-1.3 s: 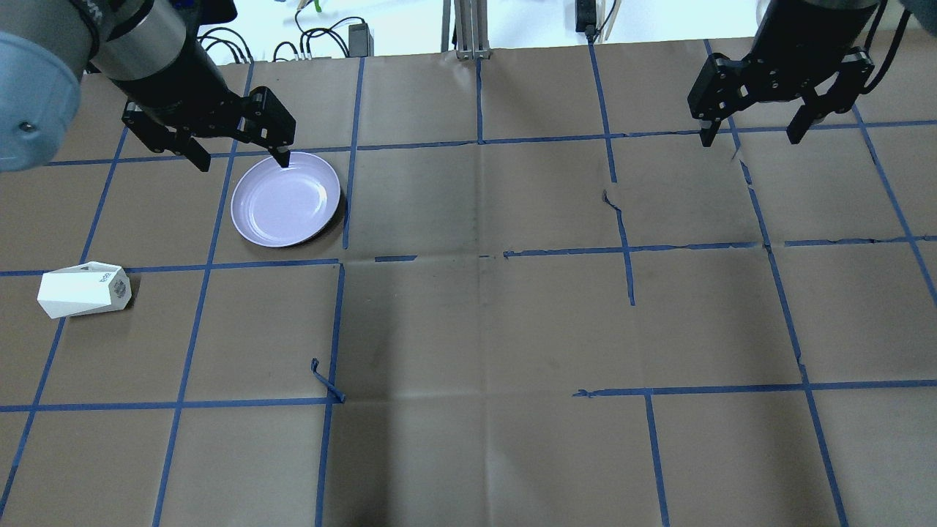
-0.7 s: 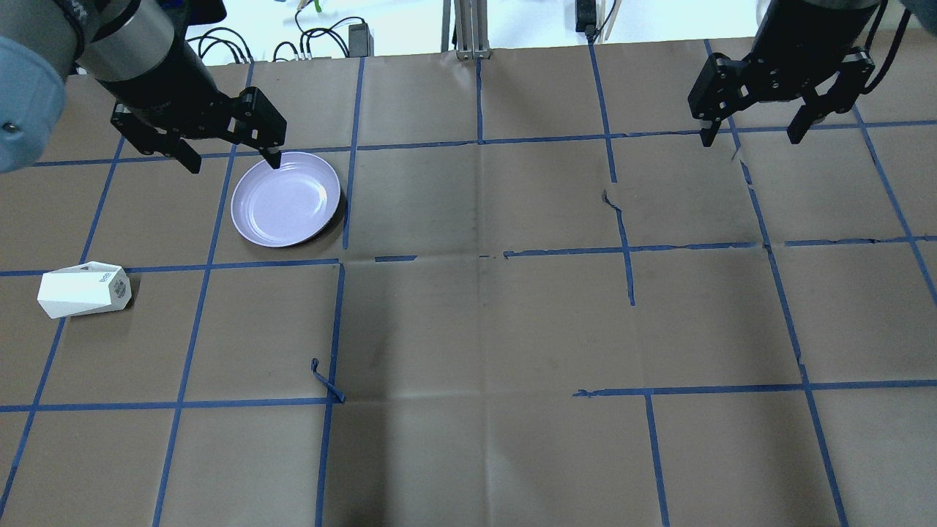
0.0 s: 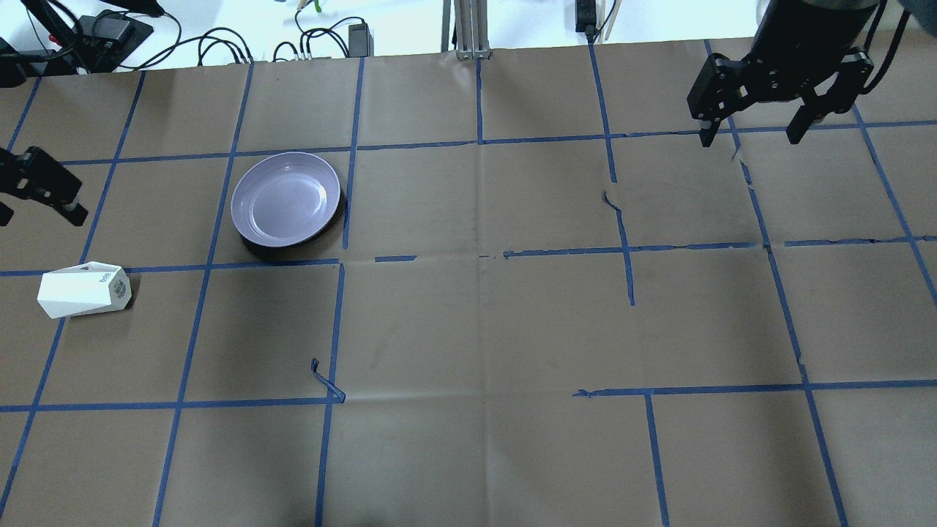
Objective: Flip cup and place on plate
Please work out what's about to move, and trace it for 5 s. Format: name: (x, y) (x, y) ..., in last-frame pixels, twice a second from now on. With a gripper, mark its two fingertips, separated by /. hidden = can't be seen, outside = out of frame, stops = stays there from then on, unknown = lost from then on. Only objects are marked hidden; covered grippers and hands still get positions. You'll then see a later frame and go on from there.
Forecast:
white faceted cup: (85, 290) (85, 290) (85, 290) (85, 290) (85, 290) (79, 286) (58, 271) (55, 245) (99, 206) (186, 180) (260, 175)
robot's left gripper: (15, 219)/(82, 219) outside/(5, 243) outside/(25, 254) (47, 270)/(67, 261) (62, 290)/(78, 280) (71, 296)/(81, 287) (61, 281)/(62, 280) (49, 249)/(49, 249) (104, 210)/(105, 210) (207, 182)/(209, 182) (282, 181)/(284, 181)

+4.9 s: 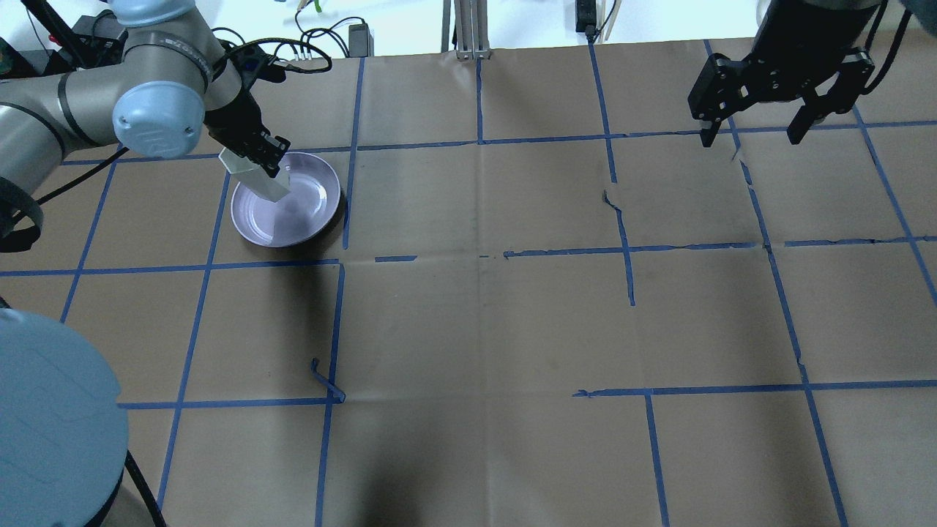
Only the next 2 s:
white faceted cup: (256, 171) (272, 187) (274, 196) stops
robot's left gripper: (274, 178)/(276, 178) (291, 196)/(293, 197) (282, 201)/(302, 209) (250, 179)/(298, 189) (216, 175)/(283, 177)

